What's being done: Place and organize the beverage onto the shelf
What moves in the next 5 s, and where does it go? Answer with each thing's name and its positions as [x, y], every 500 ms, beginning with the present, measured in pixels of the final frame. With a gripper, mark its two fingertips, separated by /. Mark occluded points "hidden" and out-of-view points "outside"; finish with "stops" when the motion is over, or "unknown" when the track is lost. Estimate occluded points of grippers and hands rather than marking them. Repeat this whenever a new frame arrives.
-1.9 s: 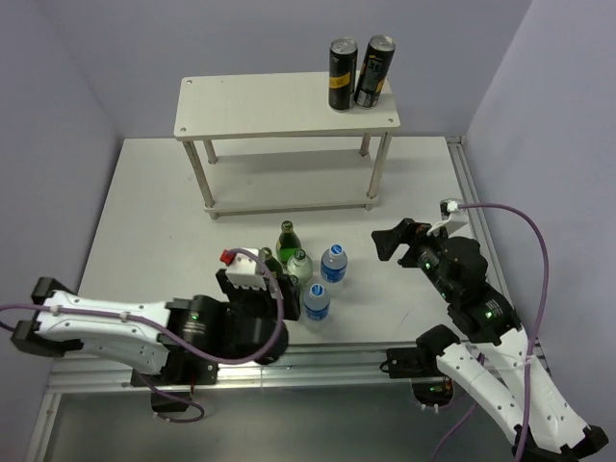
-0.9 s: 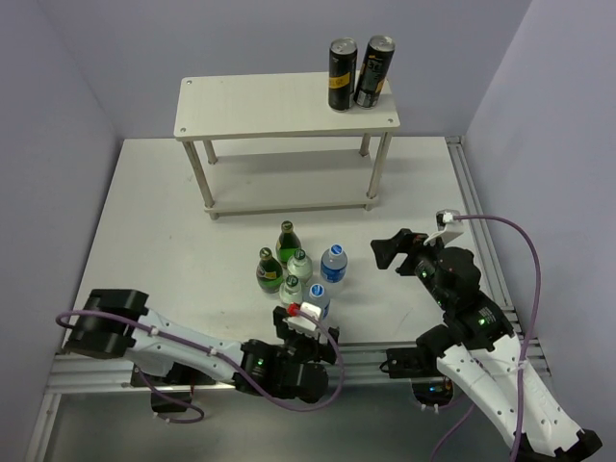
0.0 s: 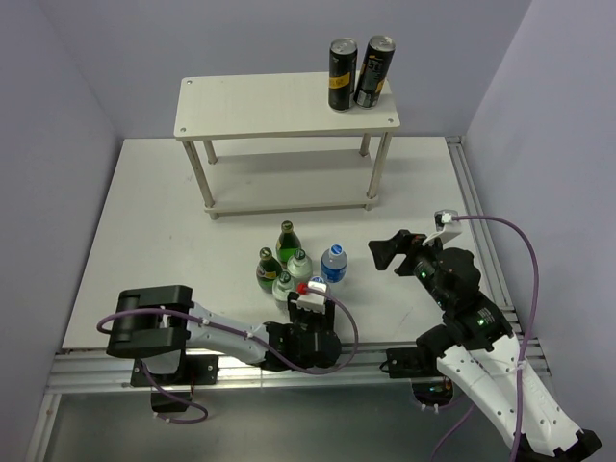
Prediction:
blue-label water bottle: [317, 297] [328, 302] [238, 205] [116, 38] [201, 59] [191, 61] [193, 66] [199, 68] stops
robot's left gripper: [309, 298]/[331, 302] [315, 307]/[335, 312] [243, 209]/[268, 211] [130, 42]/[164, 34] [199, 69]/[221, 68] [186, 70]/[207, 68] [189, 80]/[210, 78] [195, 81]/[221, 80] [197, 92]/[235, 91] [190, 109]/[231, 108] [176, 159]/[218, 158]
robot's right gripper: [370, 242]/[398, 243] [370, 242]/[398, 243] [369, 243]/[398, 243] [370, 243]/[398, 243] [373, 243]/[401, 243] [372, 242]/[401, 243] [371, 243]/[399, 244] [372, 242]/[400, 243] [372, 242]/[400, 243] [372, 242]/[400, 244] [356, 258]/[381, 256]

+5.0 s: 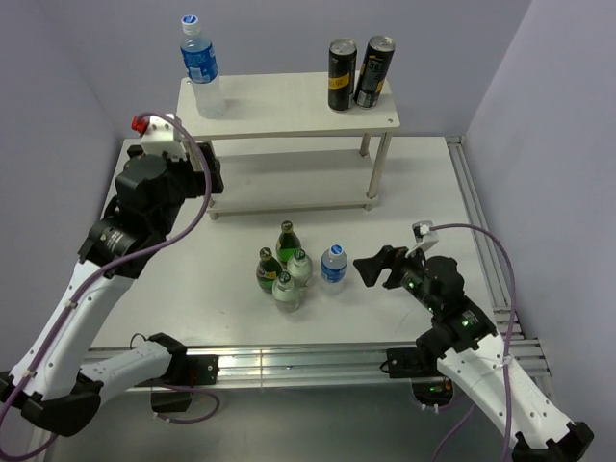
blue-label water bottle: [333, 268] [333, 268] [333, 267] [331, 262] [330, 256] [329, 253] [314, 207] [278, 136] [256, 92] [260, 81] [250, 76]
robot's left gripper: [176, 163]/[218, 162] [178, 178]/[219, 177] [177, 179]/[218, 178] [176, 181]/[217, 181] [174, 182]/[215, 182] [173, 182]/[214, 181] [171, 182]/[212, 180] [166, 185]/[206, 179] [164, 189]/[203, 183] stops
robot's right gripper: [354, 261]/[379, 258] [331, 281]/[354, 273] [323, 277]/[347, 271] [318, 267]/[344, 261] [313, 260]/[340, 255] [313, 254]/[337, 250] [309, 216]/[338, 210] [260, 138]/[294, 128] [241, 96]/[272, 90] [240, 86]/[270, 83] [232, 80]/[260, 79]

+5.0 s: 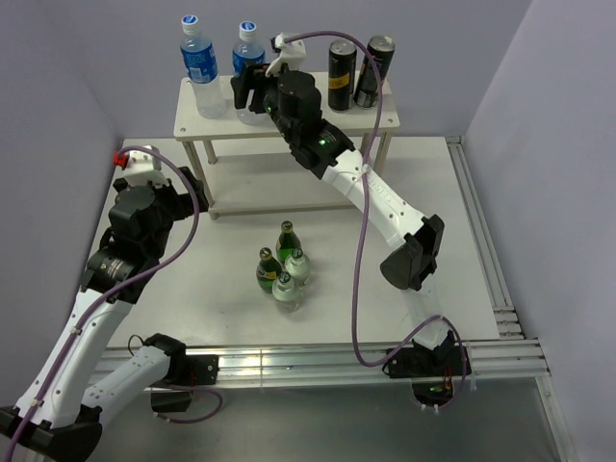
green glass bottle: [269, 272] [269, 272] [269, 272] [269, 272] [269, 272] [269, 272] [270, 272] [270, 272] [268, 268] [264, 262] [260, 259]
robot's left gripper: [161, 189]/[201, 182] [161, 189]/[200, 182] [160, 189]/[199, 182] [157, 189]/[196, 181] [199, 211]/[233, 213] [222, 243]/[252, 245] [232, 267]/[260, 266] [244, 275]/[272, 275] [249, 272]/[278, 271] [250, 267]/[279, 265] [251, 258]/[275, 255]
robot's right gripper: [231, 80]/[259, 78] [221, 89]/[257, 85] [223, 112]/[258, 106] [240, 142]/[276, 137] [280, 244]/[314, 232] [313, 288]/[345, 278] [316, 295]/[347, 285] [322, 295]/[353, 286] [327, 295]/[357, 287] stops

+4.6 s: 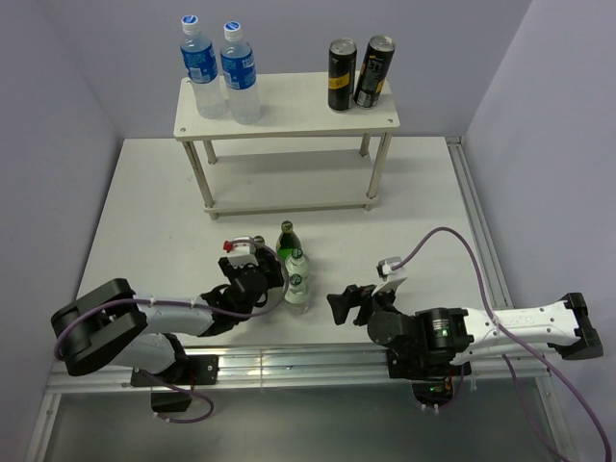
green glass bottle: [263, 261] [259, 259] [249, 242] [239, 210] [238, 180] [237, 170] stops
robot's left gripper: [249, 265]/[278, 262] [250, 257]/[274, 255] [237, 249]/[262, 246] [229, 207]/[254, 203] [231, 186]/[254, 181] [226, 178]/[249, 172] [226, 174]/[255, 167] [223, 182]/[253, 175] [235, 221]/[268, 219] [239, 251]/[271, 250] [255, 263]/[287, 266]

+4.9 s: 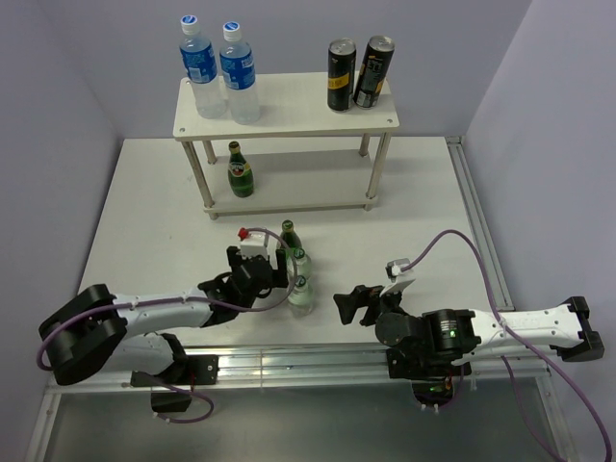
green glass bottle: [288, 245] [288, 245] [289, 244] [280, 225] [275, 191] [266, 169] stops
clear bottle with green cap: [299, 268] [312, 266] [324, 264] stops
robot's left gripper: [254, 262]/[285, 265] [271, 257]/[302, 261] [281, 246]/[304, 250] [269, 232]/[292, 234] [265, 203]/[289, 204] [254, 177]/[277, 175] [252, 175]/[275, 172] [250, 180]/[275, 176] [254, 193]/[285, 190] [244, 217]/[277, 212] [267, 293]/[300, 305]

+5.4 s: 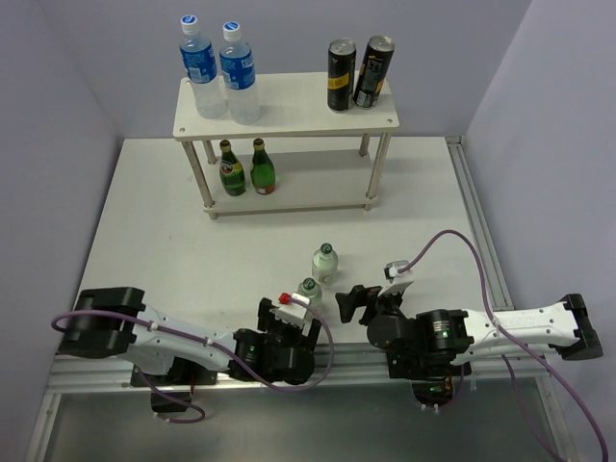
clear bottle with green cap: [309, 298] [307, 297] [291, 288] [264, 287] [259, 285] stops
clear bottle with green cap: [324, 264] [324, 264] [324, 264] [324, 263] [324, 262] [325, 260] [331, 252] [346, 213] [352, 175] [348, 167] [348, 165]
robot's left gripper: [281, 309]/[314, 322] [296, 293]/[321, 300] [279, 284]/[303, 288] [257, 284]/[281, 285] [254, 283]/[278, 283] stops
robot's right gripper: [337, 294]/[368, 289] [337, 294]/[368, 289] [317, 294]/[348, 287] [297, 283]/[329, 279] [302, 275]/[335, 274] [305, 261]/[336, 262] [317, 250]/[341, 253] [329, 217]/[354, 222] [335, 179]/[358, 185] [334, 173]/[357, 179] [338, 170]/[361, 176]

